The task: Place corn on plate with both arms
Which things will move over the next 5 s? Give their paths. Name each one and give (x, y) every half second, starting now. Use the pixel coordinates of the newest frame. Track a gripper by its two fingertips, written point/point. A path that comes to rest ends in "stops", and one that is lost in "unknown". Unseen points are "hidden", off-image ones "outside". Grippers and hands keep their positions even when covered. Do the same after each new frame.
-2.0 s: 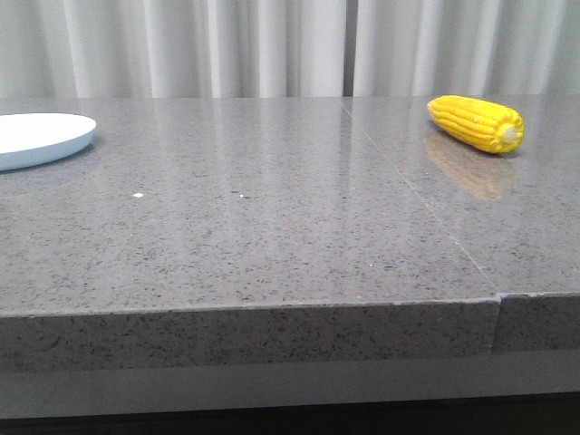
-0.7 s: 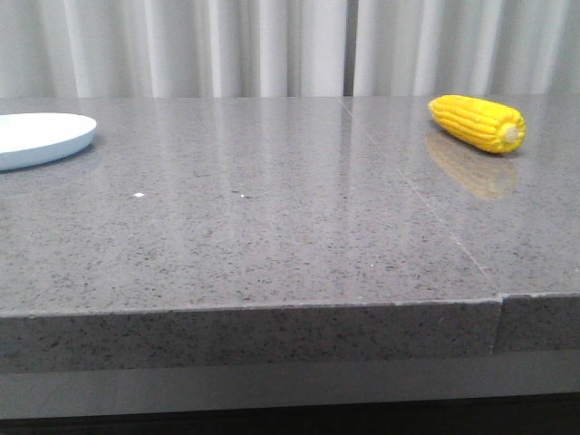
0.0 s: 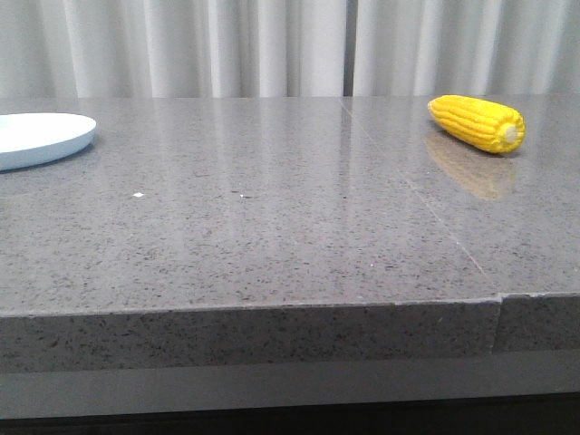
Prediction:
light blue plate: (9, 141) (9, 141) (9, 141) (9, 141) (9, 141) (9, 141) (12, 140) (112, 119) (210, 132) (251, 156) (253, 163)
robot's left gripper: outside outside outside outside outside outside outside outside (151, 91)/(152, 91) (177, 126)/(179, 125) (158, 83)/(191, 76)

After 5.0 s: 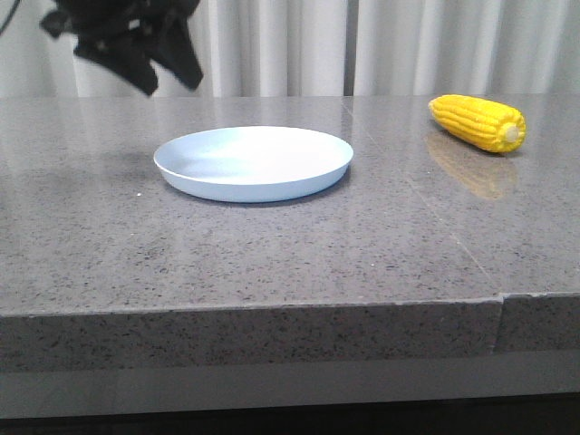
yellow corn cob: (477, 123) (477, 123) (477, 123) (477, 123) (477, 123) (477, 123) (477, 123) (479, 123) (447, 74) (405, 34) (317, 91)
robot's left gripper: (158, 76)/(192, 70) (90, 16)/(133, 20) outside outside stops
robot's right gripper: outside outside outside outside outside outside (526, 41)/outside (459, 109)/(514, 108) (456, 116)/(489, 115) (373, 27)/(411, 31) (225, 102)/(265, 114)

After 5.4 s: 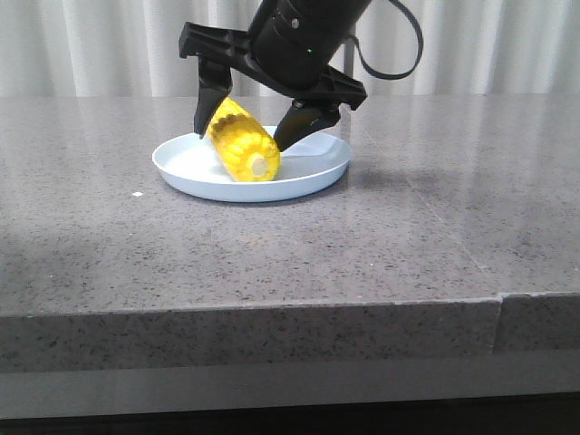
robot's right gripper: (210, 118)/(272, 136) outside outside outside outside outside stops

